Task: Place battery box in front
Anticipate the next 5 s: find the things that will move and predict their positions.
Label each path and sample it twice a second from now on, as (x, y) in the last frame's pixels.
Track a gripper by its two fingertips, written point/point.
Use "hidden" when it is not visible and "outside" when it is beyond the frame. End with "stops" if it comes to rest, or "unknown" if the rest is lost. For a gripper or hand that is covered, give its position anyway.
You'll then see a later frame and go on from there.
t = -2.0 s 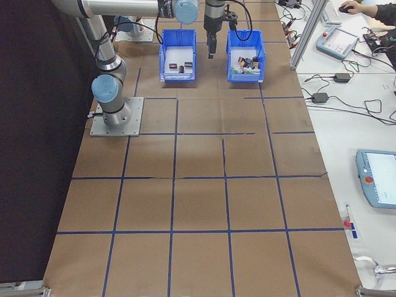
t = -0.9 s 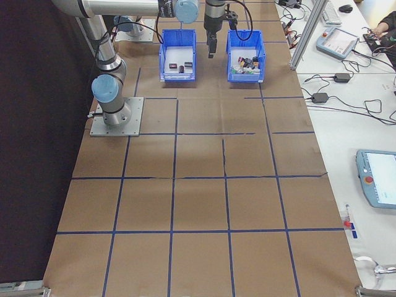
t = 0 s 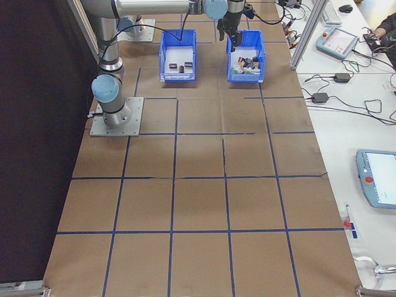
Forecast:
blue bin with dark batteries: (178, 56) (178, 56) (178, 56) (178, 56) (178, 56) (178, 56) (178, 56) (179, 56) (181, 54) (195, 49) (214, 43)
blue bin with colorful buttons: (246, 56) (246, 56) (246, 56) (246, 56) (246, 56) (246, 56) (251, 54) (256, 52) (262, 59) (260, 72) (252, 84)
robot's left gripper: outside outside/(194, 0) (167, 7)/(180, 12) (161, 23)/(175, 25) (159, 34)/(174, 35) (157, 39)/(172, 40) (159, 46)/(173, 47) (165, 52)/(167, 52) (168, 51)/(168, 51) (177, 41)/(177, 41) (194, 28)/(194, 28)
robot's right gripper: (222, 41)/(232, 52) (230, 30)/(245, 35) (225, 26)/(241, 27) (220, 33)/(235, 34) (224, 44)/(238, 44) (229, 50)/(236, 50) (233, 48)/(233, 48) (237, 45)/(237, 45) (245, 50)/(245, 50) (242, 72)/(242, 72) (227, 88)/(227, 88)

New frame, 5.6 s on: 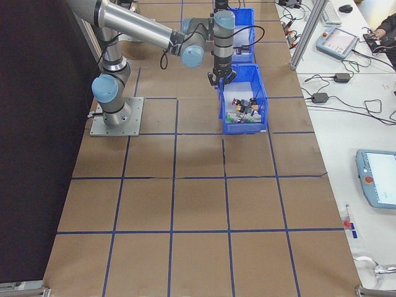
blue bin with dark batteries: (237, 36) (242, 46) (247, 55) (248, 58) stops
blue bin with colorful buttons: (243, 99) (243, 100) (243, 101) (235, 98) (222, 94) (210, 89) (202, 79) (197, 71) (195, 69) (193, 67) (193, 67)
robot's left gripper: (221, 32)/(222, 32) (231, 44)/(233, 44) (226, 51)/(238, 51) (226, 47)/(240, 47) (220, 22)/(235, 23) outside/(220, 4) outside outside stops
robot's right gripper: (221, 91)/(221, 91) (221, 92)/(221, 92) (221, 93)/(221, 93) (214, 94)/(214, 94) (200, 87)/(200, 87) (190, 83)/(190, 83) (184, 72)/(184, 72) (181, 62)/(181, 62) (180, 59)/(180, 59) (171, 58)/(184, 58) (171, 57)/(186, 56)

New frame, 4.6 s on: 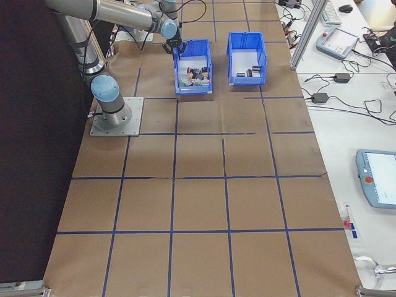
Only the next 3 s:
robot's right gripper: (170, 58)/(185, 57) (172, 56)/(187, 55) (182, 49)/(198, 52) (199, 52)/(212, 59) (213, 49)/(218, 60) (211, 46)/(209, 58) (211, 46)/(209, 58)

